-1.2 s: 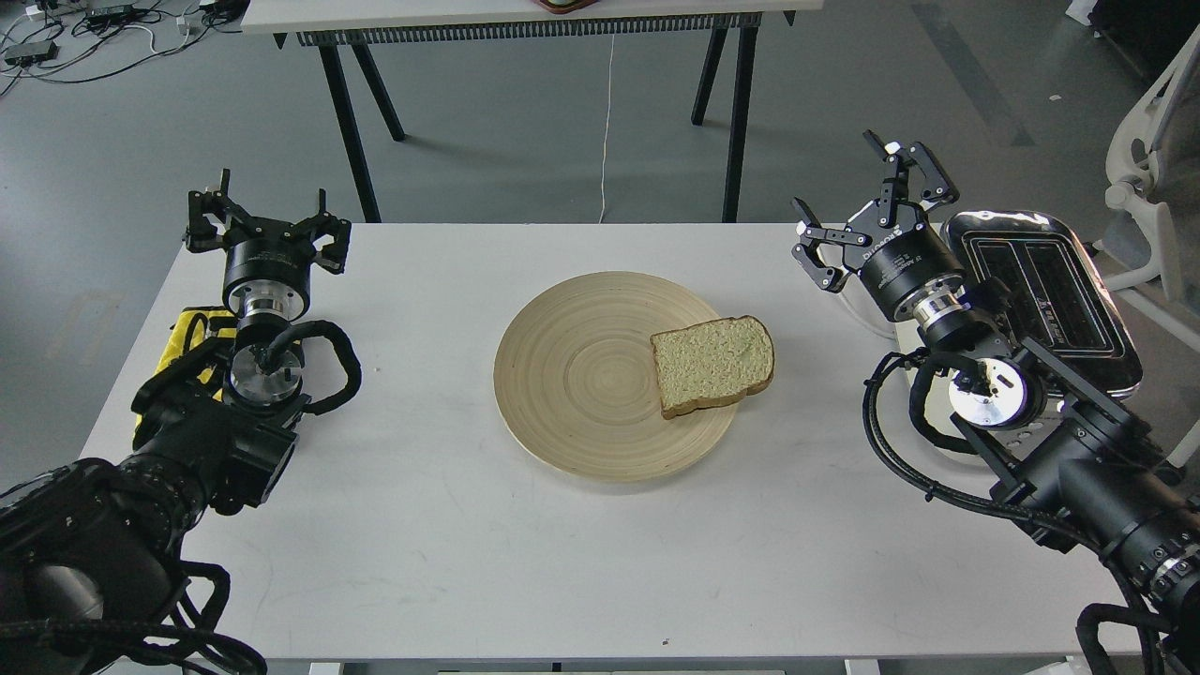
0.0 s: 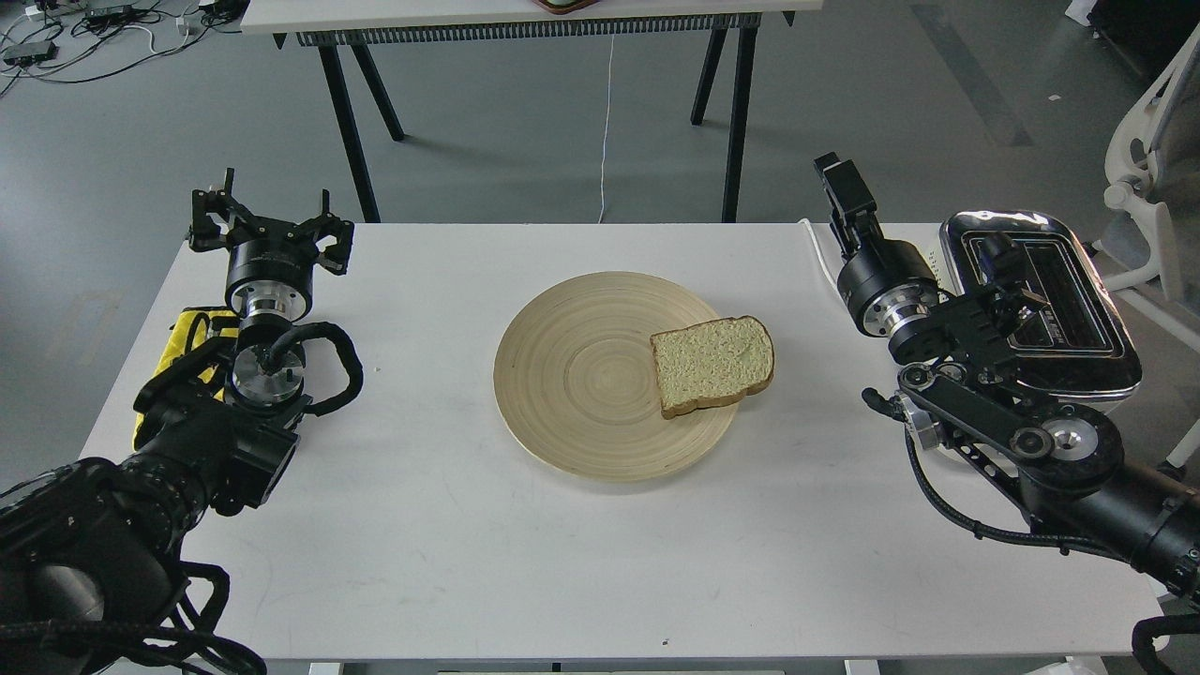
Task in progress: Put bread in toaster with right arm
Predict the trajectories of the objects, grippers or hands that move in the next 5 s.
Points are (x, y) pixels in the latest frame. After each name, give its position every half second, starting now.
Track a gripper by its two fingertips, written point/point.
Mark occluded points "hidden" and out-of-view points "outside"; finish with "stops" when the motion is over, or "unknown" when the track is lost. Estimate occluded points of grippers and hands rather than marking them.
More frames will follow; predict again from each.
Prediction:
slice of bread: (713, 364) (713, 364) (713, 364) (711, 361) (705, 354) (726, 316) (898, 243) (1070, 171) (1114, 202) (1096, 235) (1071, 261)
robot's right gripper: (824, 158)/(836, 216) (753, 279)/(785, 321) (751, 314)/(783, 348) (737, 336)/(756, 354) (742, 336)/(747, 341) (743, 278)/(746, 282) (895, 129)/(898, 133) (1125, 112)/(1129, 116) (1180, 161)/(1186, 164) (1165, 203)/(1171, 206) (1130, 221)/(1136, 223)

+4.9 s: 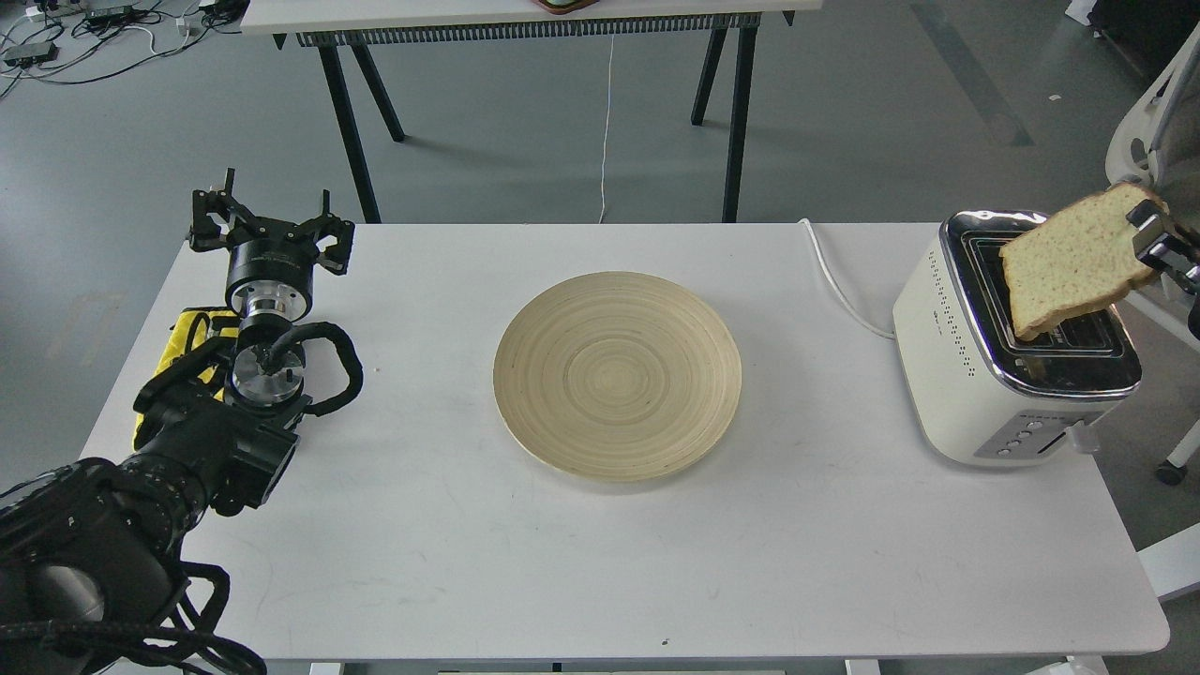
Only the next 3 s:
slice of bread: (1078, 259) (1055, 267) (1034, 277) (1016, 283) (1003, 287) hidden (1003, 287)
robot's right gripper: (1138, 219)/(1144, 222) (1103, 233)/(1109, 236) (1039, 243)/(1069, 257) (1010, 189)/(1062, 222) (957, 71)/(967, 139) (853, 111)/(811, 190) (875, 151)/(810, 215)

